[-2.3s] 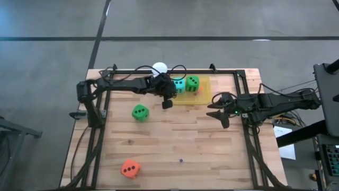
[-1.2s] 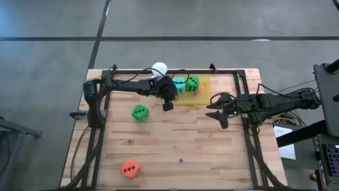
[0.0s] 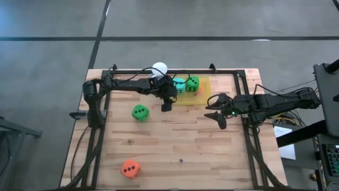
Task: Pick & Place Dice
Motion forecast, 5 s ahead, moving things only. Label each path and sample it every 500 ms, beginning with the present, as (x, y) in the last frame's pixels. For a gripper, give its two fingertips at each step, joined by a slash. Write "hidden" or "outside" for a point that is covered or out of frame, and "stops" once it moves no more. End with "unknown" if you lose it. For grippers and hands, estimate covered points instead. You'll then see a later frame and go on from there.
robot's left gripper: (175, 97)/(175, 103) (174, 94)/(174, 100) (174, 95)/(174, 103) (174, 97)/(174, 104) (174, 99)/(173, 106) (173, 95)/(173, 103) (154, 105)/(153, 111) (144, 112)/(144, 119) (139, 112)/(138, 120) (142, 110)/(141, 116) (144, 113)/(144, 115)
robot's right gripper: (204, 115)/(206, 109) (204, 116)/(206, 109) (204, 116)/(206, 109) (195, 112)/(198, 105) (195, 114)/(197, 107) stops

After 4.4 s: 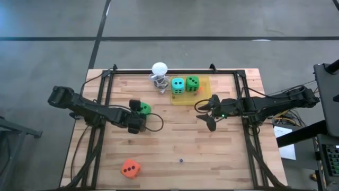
large green die: (143, 110) (145, 110) (152, 115) (159, 120) (165, 122) (168, 123) stops
robot's left gripper: (141, 110)/(141, 117) (143, 113)/(143, 114) (153, 121)/(153, 121) (162, 125)/(162, 125) (168, 128)/(168, 128) (168, 127)/(167, 129) (167, 123)/(166, 130) (150, 108)/(152, 117) (139, 102)/(142, 108) stops
robot's right gripper: (196, 117)/(198, 110) (196, 117)/(198, 110) (195, 116)/(197, 109) (188, 124)/(188, 116) (184, 124)/(184, 116) (185, 123)/(185, 115) (185, 123)/(185, 115) (185, 125)/(184, 116) (179, 130)/(175, 122) (174, 128)/(169, 122) (175, 130)/(169, 124)

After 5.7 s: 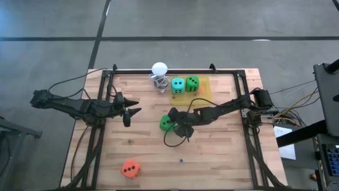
large green die: (167, 123) (167, 122) (167, 121) (166, 121) (166, 120) (168, 120) (169, 117) (177, 105) (185, 95) (191, 93) (194, 92)
robot's right gripper: (173, 128)/(169, 123) (172, 126)/(171, 124) (171, 125)/(171, 124) (169, 124)/(169, 124) (169, 123)/(169, 123) (170, 123)/(170, 123) (171, 118)/(171, 118) (176, 106)/(176, 106) (187, 94)/(187, 94) (192, 91)/(193, 91) (192, 93)/(192, 93)

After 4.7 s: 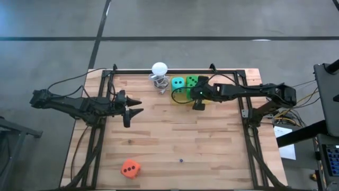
robot's left gripper: (142, 103)/(144, 109) (142, 105)/(143, 112) (142, 105)/(143, 112) (142, 106)/(143, 113) (142, 106)/(143, 113) (142, 107)/(142, 114) (141, 107)/(142, 114) (141, 107)/(142, 114) (137, 110)/(139, 117) (132, 125)/(132, 132) (131, 134)/(128, 142)
robot's right gripper: (193, 92)/(193, 92) (192, 93)/(192, 93) (192, 93)/(192, 93) (192, 94)/(192, 93) (191, 99)/(192, 94) (192, 96)/(193, 90) (195, 90)/(197, 87) (197, 89)/(197, 89) (197, 87)/(197, 87) (193, 99)/(193, 98) (194, 99)/(194, 99)

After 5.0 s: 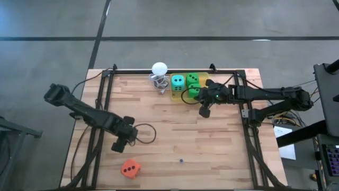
robot's left gripper: (131, 134)/(128, 142) (131, 136)/(127, 142) (132, 137)/(128, 143) (131, 139)/(128, 143) (131, 141)/(130, 143) (137, 142)/(137, 143) (155, 130)/(155, 132) (157, 105)/(157, 106) (158, 107)/(157, 109) (157, 111)/(157, 112) (157, 111)/(157, 112)
robot's right gripper: (194, 99)/(194, 99) (194, 99)/(194, 99) (195, 101)/(195, 101) (194, 103)/(194, 103) (194, 103)/(195, 103) (194, 105)/(194, 105) (190, 107)/(190, 106) (182, 116)/(181, 110) (165, 115)/(165, 107) (158, 116)/(157, 107) (156, 114)/(156, 107)

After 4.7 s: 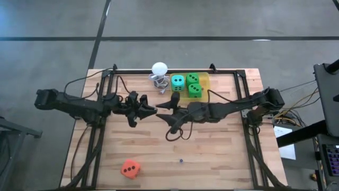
small dark die: (156, 109) (156, 110) (156, 110) (155, 110) (155, 110) (155, 111) hidden hidden hidden (150, 185) (152, 184)
robot's left gripper: (157, 111)/(157, 112) (157, 111)/(156, 112) (157, 111)/(157, 112) (157, 111)/(156, 113) (157, 113)/(156, 114) (157, 113)/(156, 114) (157, 111)/(155, 114) (157, 120)/(157, 120) (150, 134)/(150, 134) (148, 140)/(148, 140) (146, 144)/(146, 145)
robot's right gripper: (157, 114)/(156, 106) (156, 114)/(156, 108) (156, 113)/(156, 110) (156, 114)/(155, 111) (155, 112)/(155, 111) (155, 114)/(155, 113) (156, 116)/(156, 116) (159, 116)/(159, 115) (172, 130)/(172, 130) stops

